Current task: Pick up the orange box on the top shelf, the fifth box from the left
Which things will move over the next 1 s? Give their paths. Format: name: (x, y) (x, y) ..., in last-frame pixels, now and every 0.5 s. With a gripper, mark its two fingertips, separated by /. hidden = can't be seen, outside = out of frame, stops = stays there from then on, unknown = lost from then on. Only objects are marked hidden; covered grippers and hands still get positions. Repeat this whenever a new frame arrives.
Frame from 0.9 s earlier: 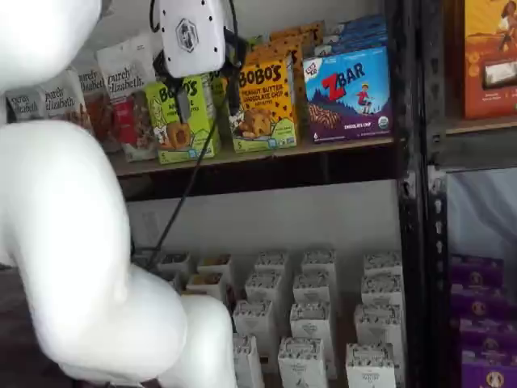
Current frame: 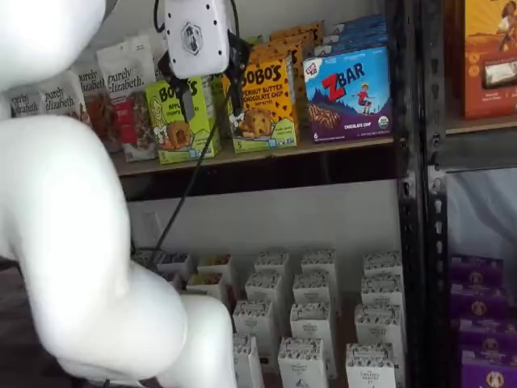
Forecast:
gripper: (193, 117)/(237, 112) (211, 106)/(253, 98) (219, 94)/(260, 88)

